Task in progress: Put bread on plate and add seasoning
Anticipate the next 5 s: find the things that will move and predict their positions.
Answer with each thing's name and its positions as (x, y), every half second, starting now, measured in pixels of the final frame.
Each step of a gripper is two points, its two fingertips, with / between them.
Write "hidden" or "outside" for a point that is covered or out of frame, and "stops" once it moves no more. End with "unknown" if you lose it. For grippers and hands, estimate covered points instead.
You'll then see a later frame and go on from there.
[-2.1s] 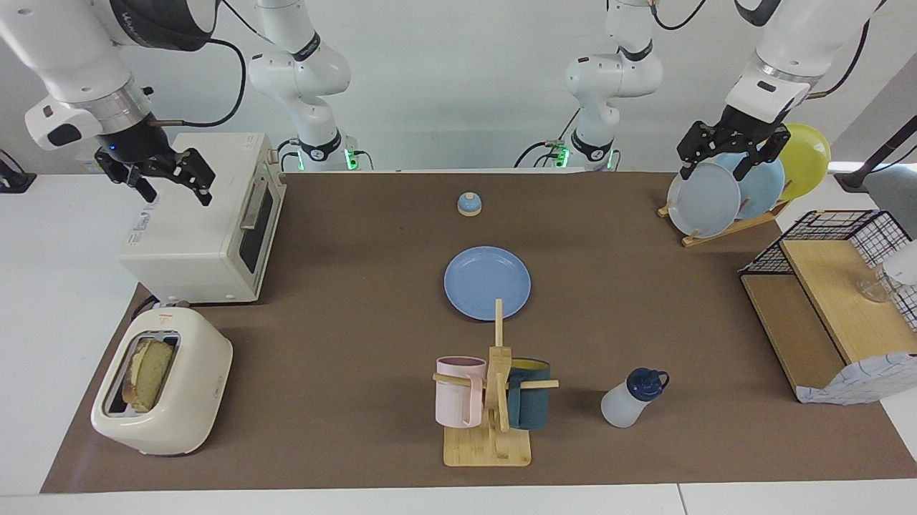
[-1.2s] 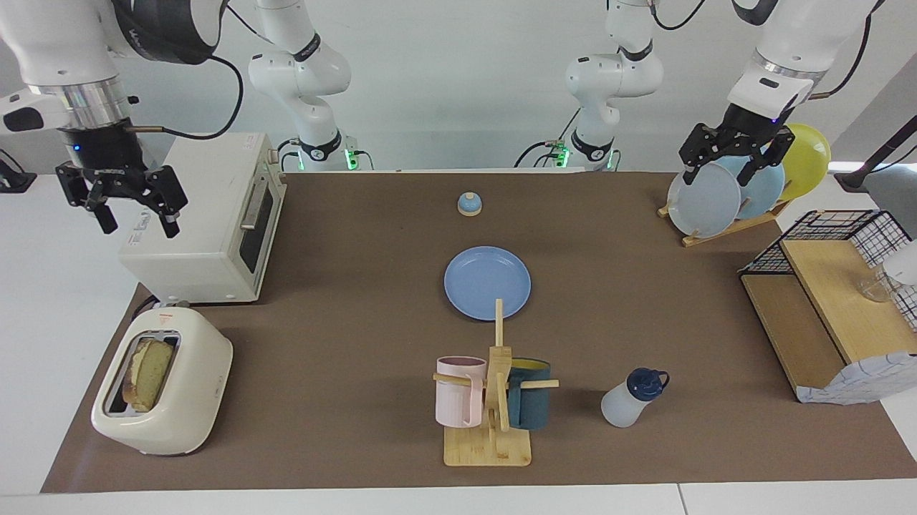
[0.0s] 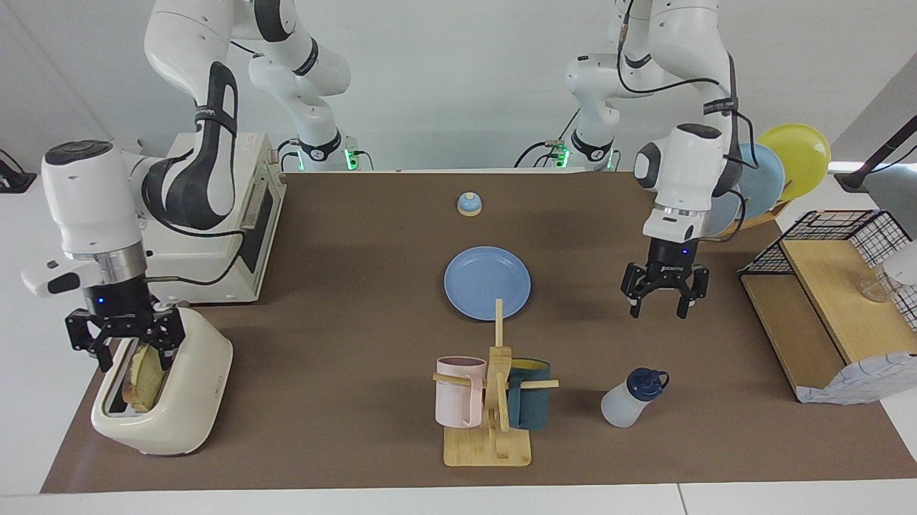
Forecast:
slice of bread: (146, 375) (149, 371) (267, 273) (433, 259) (480, 262) (492, 267) (479, 266) (471, 267) (463, 273) stops
seasoning bottle with blue cap: (632, 398) (632, 398) (632, 398) (632, 398) (632, 398) (632, 398) (631, 398) (634, 399) (655, 367) (657, 294) (626, 214)
robot's left gripper: (640, 314)/(683, 314) (612, 356)/(653, 355) (608, 380)/(651, 376) (610, 392)/(655, 388) (610, 394)/(655, 389) (608, 399)/(653, 396) (613, 403)/(648, 400) (618, 406)/(643, 403) (647, 375)/(669, 374) (651, 284)/(675, 292) (627, 204)/(643, 218)
robot's right gripper: (110, 370)/(167, 368) (128, 375)/(136, 374) (248, 262)/(254, 260) (426, 244)/(430, 243) (498, 253)/(502, 252) (486, 256)/(490, 256) (465, 260)/(469, 259) (453, 259)/(474, 255) (436, 251)/(478, 246) (443, 238)/(486, 229) (454, 159)/(499, 145)

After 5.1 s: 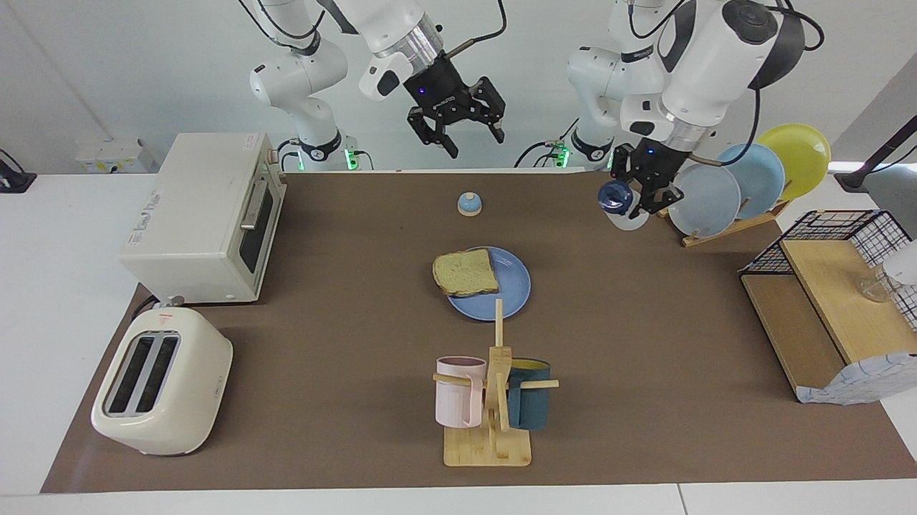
seasoning bottle with blue cap: (622, 205) (570, 181) (565, 175) (565, 175) (565, 175) (565, 175) (566, 174) (568, 173) (578, 183) (589, 192) (579, 199)
robot's left gripper: (619, 201)/(635, 216) (572, 178)/(580, 194) (566, 172)/(574, 188) (566, 172)/(573, 187) (566, 172)/(573, 187) (566, 172)/(573, 188) (566, 172)/(573, 188) (566, 171)/(573, 187) (575, 180)/(585, 195) (588, 193)/(602, 208) (581, 195)/(593, 208)
robot's right gripper: (459, 155)/(502, 141) (519, 138)/(539, 130) (522, 159)/(538, 152) (525, 156)/(541, 149) (526, 156)/(542, 150) (532, 154)/(537, 152) (544, 151)/(547, 149) (515, 169)/(532, 163) (329, 222)/(375, 220) (189, 177)/(241, 178) (167, 171)/(219, 173)

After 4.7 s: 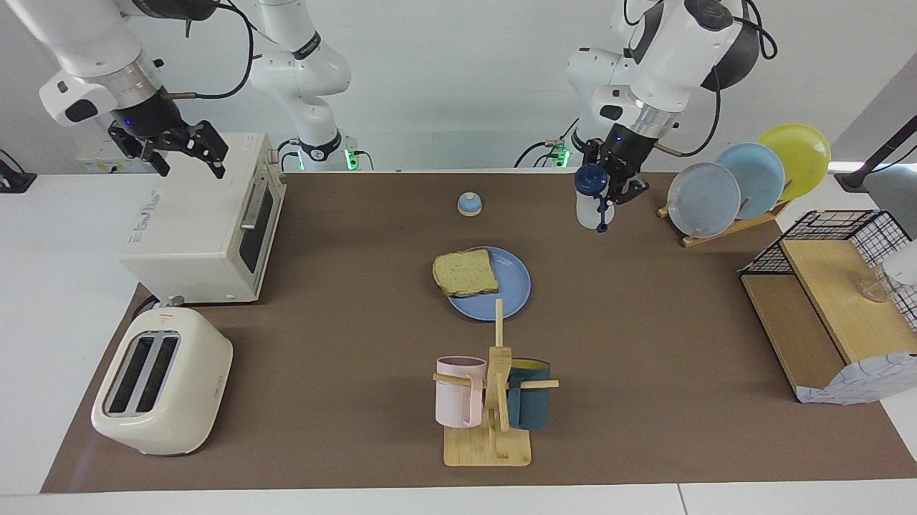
seasoning bottle with blue cap: (593, 196) (566, 203) (539, 223) (530, 237) (515, 244) (533, 253) (544, 260) (506, 240) (536, 257) (552, 257) (585, 263)
robot's left gripper: (588, 195)/(602, 209) (569, 198)/(579, 210) (546, 219)/(551, 231) (542, 233)/(543, 245) (526, 240)/(521, 250) (542, 248)/(536, 258) (555, 256)/(551, 267) (516, 236)/(509, 245) (552, 256)/(548, 267) (560, 251)/(563, 259) (587, 257)/(606, 261)

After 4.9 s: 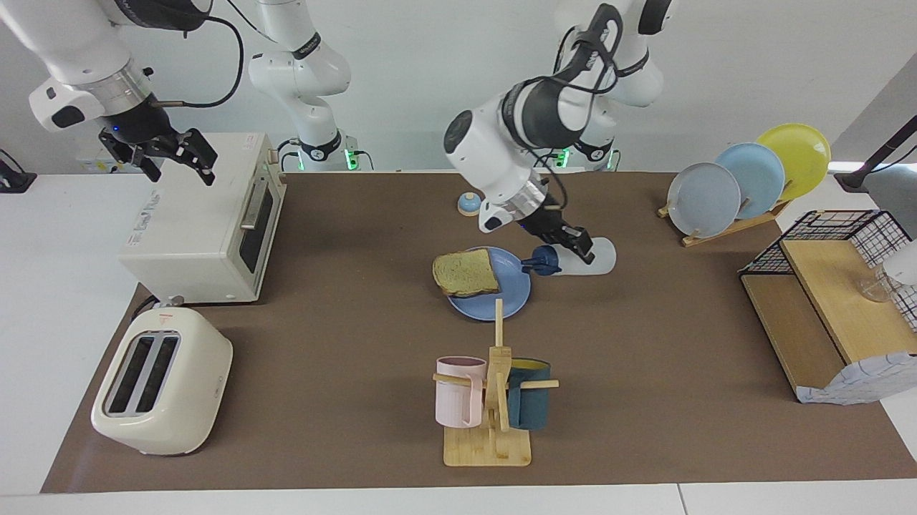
seasoning bottle with blue cap: (575, 257) (628, 285) (668, 343) (653, 397) (635, 406) (628, 407) stops
robot's left gripper: (577, 256)/(593, 261) (618, 286)/(643, 288) (656, 347)/(680, 348) (641, 399)/(664, 400) (621, 410)/(644, 412) (618, 409)/(639, 412) (613, 406)/(642, 410) (603, 399)/(649, 405) (617, 372)/(665, 376) (640, 311)/(691, 314) (693, 217)/(748, 222)

